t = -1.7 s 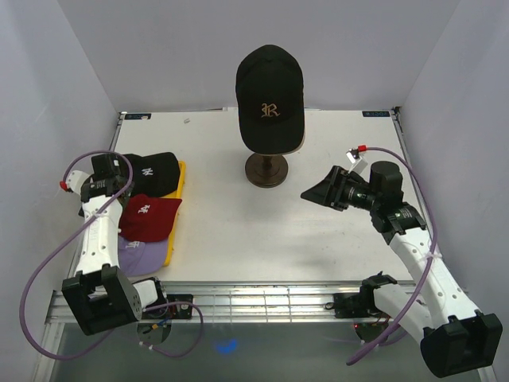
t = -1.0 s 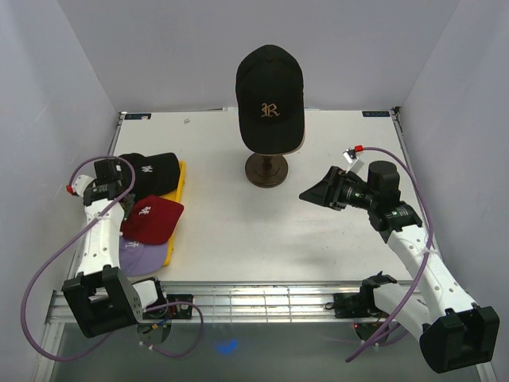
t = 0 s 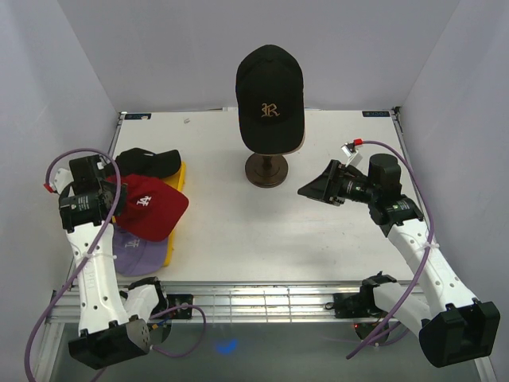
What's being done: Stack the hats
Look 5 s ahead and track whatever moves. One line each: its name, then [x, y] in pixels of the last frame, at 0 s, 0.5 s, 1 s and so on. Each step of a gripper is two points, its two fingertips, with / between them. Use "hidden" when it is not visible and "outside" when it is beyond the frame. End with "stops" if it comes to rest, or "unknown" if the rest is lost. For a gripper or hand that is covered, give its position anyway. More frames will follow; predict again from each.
red LA cap: [148, 206] [144, 178] [150, 133] [154, 98] [156, 89] [158, 88] [168, 81] [198, 60] [248, 24] [260, 57] [267, 68]
robot's left gripper: [122, 197]/[122, 197] [115, 174]/[115, 174] [128, 132]/[128, 132] [126, 85]/[126, 85] [129, 77]/[129, 77] [132, 77]/[132, 77] [138, 79]/[138, 79] [137, 83]/[141, 63] [136, 81]/[141, 60] [137, 83]/[142, 62] [138, 84]/[143, 64]
robot's right gripper: [298, 190]/[306, 194] [299, 190]/[306, 194] [270, 172]/[276, 170] [215, 149]/[227, 149] [188, 130]/[204, 129] [169, 118]/[183, 117] [172, 116]/[173, 116] [205, 84]/[206, 84] [257, 37]/[257, 37] [274, 65]/[274, 65] [282, 80]/[282, 80]

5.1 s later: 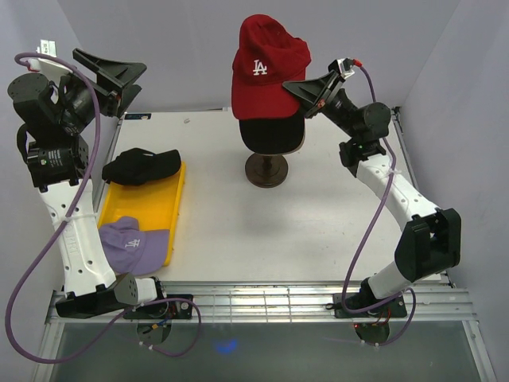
red LA cap: [269, 70] [274, 73] [270, 54] [269, 69] [269, 82] [272, 88] [273, 92] [273, 95] [273, 96] [272, 96] [269, 94]
robot's left gripper: [139, 85]/[143, 65] [141, 86]/[145, 66] [141, 86]/[146, 66] [142, 86]/[147, 66] [150, 90]/[155, 72] [206, 115]/[212, 101] [226, 121]/[233, 109] [235, 128]/[242, 117] [243, 129]/[249, 121] stops
robot's right gripper: [282, 83]/[282, 83] [290, 88]/[290, 88] [289, 64]/[289, 64] [285, 78]/[285, 78] [286, 101]/[286, 101] [290, 108]/[290, 108] [292, 116]/[292, 116] [290, 119]/[290, 119] [290, 119]/[289, 122] [296, 121]/[293, 131] [298, 119]/[298, 119]

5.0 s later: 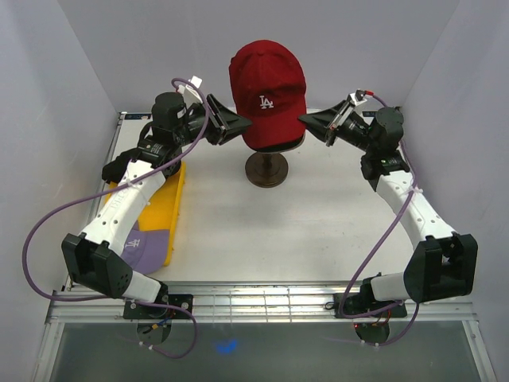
black NY cap: [142, 166] [142, 166] [142, 166] [142, 166] [142, 166] [142, 166] [142, 167] [144, 168] [146, 169] [147, 145] [148, 119]
robot's left gripper: [247, 129]/[251, 123] [247, 129]/[251, 123] [247, 128]/[251, 123] [244, 130]/[250, 123] [222, 127]/[230, 121] [139, 162]/[158, 142] [116, 161]/[132, 142] [118, 172]/[130, 160] [129, 168]/[129, 168] [122, 133]/[122, 133] [125, 104]/[125, 104]
robot's right gripper: [299, 118]/[299, 118] [302, 126]/[302, 126] [303, 129]/[303, 129] [307, 127]/[309, 134] [315, 126]/[319, 141] [315, 174]/[322, 184] [307, 186]/[314, 193] [307, 186]/[313, 192] [307, 186]/[313, 192] [309, 179]/[316, 184] [315, 156]/[320, 158]

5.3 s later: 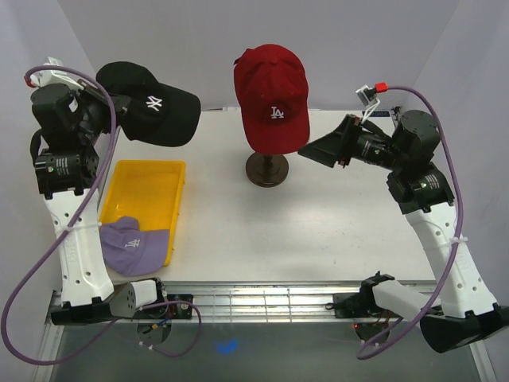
black NY cap: [148, 105] [176, 113] [190, 120] [198, 112] [205, 83] [222, 55] [247, 46] [266, 45] [272, 55] [272, 66] [274, 74]
robot's left gripper: [128, 98]/[128, 98] [147, 103]/[147, 103] [159, 111]/[159, 111] [165, 110]/[165, 110] [165, 83]/[165, 83] [129, 50]/[137, 32] [132, 69]/[142, 49] [133, 70]/[143, 50] [135, 71]/[145, 52] stops
robot's right gripper: [298, 148]/[305, 146] [266, 133]/[276, 130] [239, 148]/[249, 144] [230, 142]/[235, 141] [228, 129]/[228, 129] [252, 62]/[252, 62] [284, 38]/[284, 38] [291, 66]/[291, 66] [295, 79]/[295, 79] [294, 92]/[294, 92] [297, 105]/[297, 105]

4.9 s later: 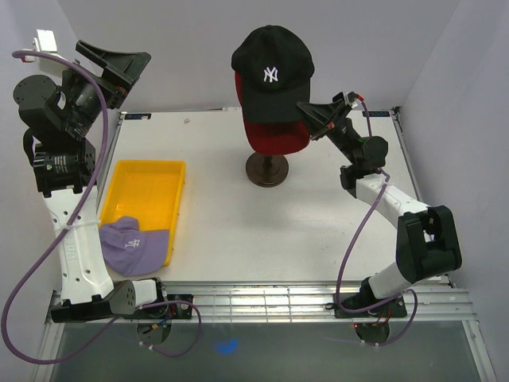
black NY cap: [274, 73] [274, 79] [274, 84] [274, 84] [274, 84] [274, 84] [273, 83] [273, 80] [271, 74] [268, 66] [267, 61]
robot's left gripper: [136, 73]/[146, 54] [137, 73]/[147, 55] [140, 77]/[150, 59] [141, 77]/[151, 59] [142, 78]/[152, 59] [145, 81]/[155, 63] stops
robot's right gripper: [296, 103]/[296, 103] [302, 113]/[302, 113] [307, 110]/[298, 125] [309, 113]/[300, 128] [284, 124]/[278, 138] [284, 123]/[280, 129] [284, 119]/[284, 120] [288, 115]/[287, 116] [286, 106]/[286, 106] [284, 98]/[284, 99] [284, 91]/[284, 91]

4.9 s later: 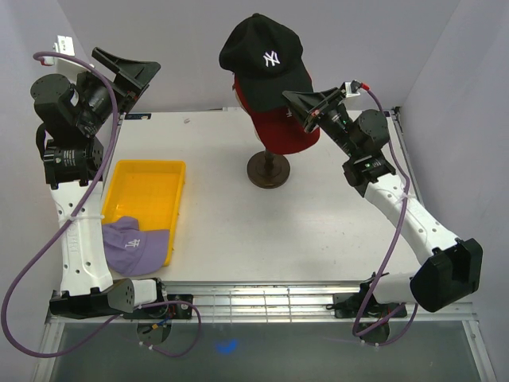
black NY cap: [266, 62] [269, 57] [274, 71] [280, 84] [280, 89] [279, 94] [279, 98] [278, 99] [278, 97] stops
robot's left gripper: [147, 81]/[157, 64] [147, 81]/[157, 64] [147, 81]/[157, 64] [147, 81]/[158, 64] [148, 82]/[159, 65] [149, 84]/[159, 67] [149, 85]/[160, 67] [149, 86]/[160, 68] [150, 86]/[160, 69] [150, 87]/[160, 69] [151, 111]/[163, 92]
robot's right gripper: [282, 93]/[282, 94] [288, 88]/[288, 88] [297, 103]/[296, 104] [305, 116]/[304, 116] [304, 125]/[304, 125] [302, 131]/[302, 131] [301, 137]/[301, 137] [301, 139]/[300, 140] [304, 135]/[304, 142] [307, 141]/[307, 152] [317, 142]/[316, 156]

